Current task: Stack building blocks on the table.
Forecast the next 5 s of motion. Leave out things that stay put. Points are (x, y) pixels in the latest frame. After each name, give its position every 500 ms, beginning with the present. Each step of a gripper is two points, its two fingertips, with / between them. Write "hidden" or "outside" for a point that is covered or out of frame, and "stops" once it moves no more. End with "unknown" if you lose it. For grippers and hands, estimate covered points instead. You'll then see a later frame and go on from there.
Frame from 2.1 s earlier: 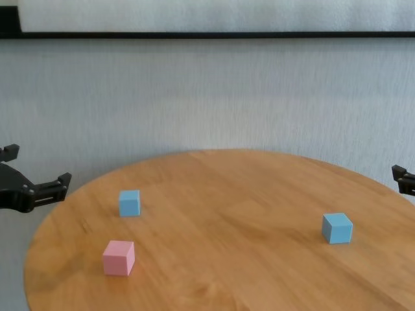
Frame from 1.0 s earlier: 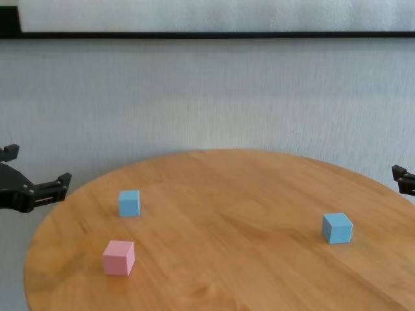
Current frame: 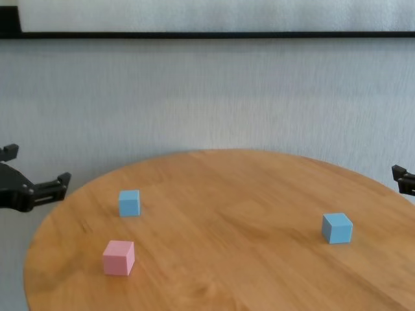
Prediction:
robot's left gripper: (15, 138)/(64, 166) (26, 129)/(77, 162) (50, 144)/(101, 178) (75, 171)/(125, 198) (85, 188)/(135, 211) (95, 203)/(144, 224) (100, 216)/(148, 235) (98, 225)/(146, 244) (96, 233)/(145, 251) (96, 237)/(144, 255) (96, 239)/(144, 257)

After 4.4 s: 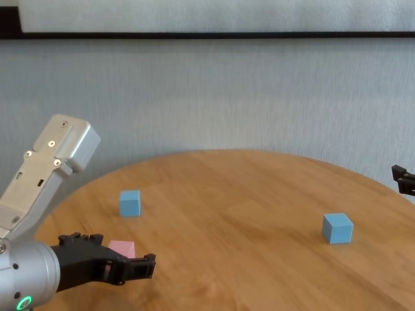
pink cube: (119, 258) (119, 258) (119, 258) (119, 258) (120, 258) (119, 249) (146, 217) (196, 201) (212, 224) (227, 238) (233, 249)
robot's left gripper: (96, 237)/(144, 255) (96, 239)/(144, 257) (96, 239)/(144, 257) (98, 239)/(142, 256) (104, 240)/(135, 253) (106, 236)/(127, 245) (135, 195)/(152, 207) (195, 179)/(211, 195) (211, 201)/(226, 218) (221, 216)/(235, 232) (228, 227)/(242, 243)

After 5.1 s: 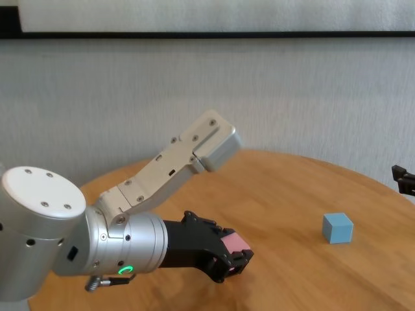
pink cube: (234, 251) (232, 255) (230, 258) stops
robot's left gripper: (228, 228)/(242, 244) (227, 233)/(242, 249) (223, 224)/(243, 245) (192, 177)/(224, 205) (153, 149)/(193, 180) (155, 150)/(194, 182) (158, 151)/(197, 183) stops
robot's right gripper: (393, 170)/outside (393, 170)/outside (393, 170)/outside (393, 170)/outside (391, 171)/outside (372, 176)/outside (350, 193)/(401, 180) (331, 203)/(380, 195) (318, 203)/(367, 197) (310, 205)/(358, 198) (306, 208)/(354, 202)

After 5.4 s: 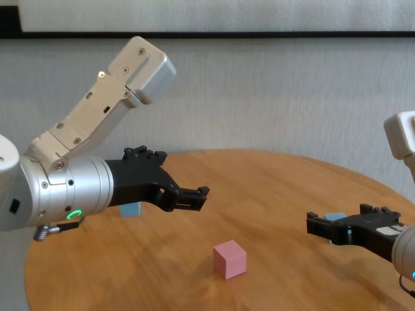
light blue cube: (337, 228) (337, 228) (337, 228) (337, 228) (337, 228) (337, 228) (333, 219) (298, 201) (271, 212) (241, 215) (235, 218)
robot's right gripper: (306, 214)/(354, 207) (305, 219)/(353, 213) (304, 221)/(351, 215) (304, 223)/(351, 216) (308, 223)/(348, 217) (316, 222)/(341, 219) (314, 213)/(331, 210) (286, 204)/(303, 199) (255, 211)/(272, 206) (228, 213)/(246, 207) (219, 218)/(237, 212)

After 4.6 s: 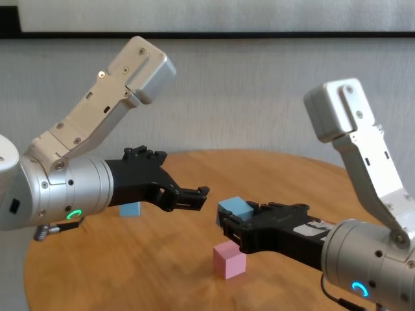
light blue cube: (235, 215) (235, 219) (236, 224) (235, 229) (232, 230) (230, 234) (229, 235) (228, 236) (228, 237) stops
robot's right gripper: (224, 214)/(242, 208) (219, 219)/(237, 213) (220, 223)/(238, 216) (220, 228)/(237, 221) (217, 232)/(235, 223) (215, 235)/(232, 226) (213, 236)/(231, 227) (213, 237)/(230, 228) (213, 238)/(230, 230) (211, 239)/(232, 228) (206, 230)/(241, 213)

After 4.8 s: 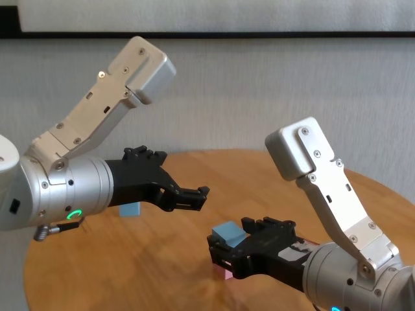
robot's left gripper: (160, 152)/(199, 184) (160, 152)/(199, 184) (160, 152)/(199, 184) (160, 152)/(199, 184) (161, 155)/(200, 186) (158, 156)/(196, 185) (137, 152)/(174, 177) (109, 164)/(148, 188) (81, 176)/(122, 197) (85, 178)/(127, 196) (97, 177)/(137, 194)
robot's right gripper: (207, 237)/(236, 222) (215, 209)/(259, 192) (268, 179)/(315, 168) (314, 182)/(361, 173) (331, 184)/(379, 175) (329, 185)/(377, 176) stops

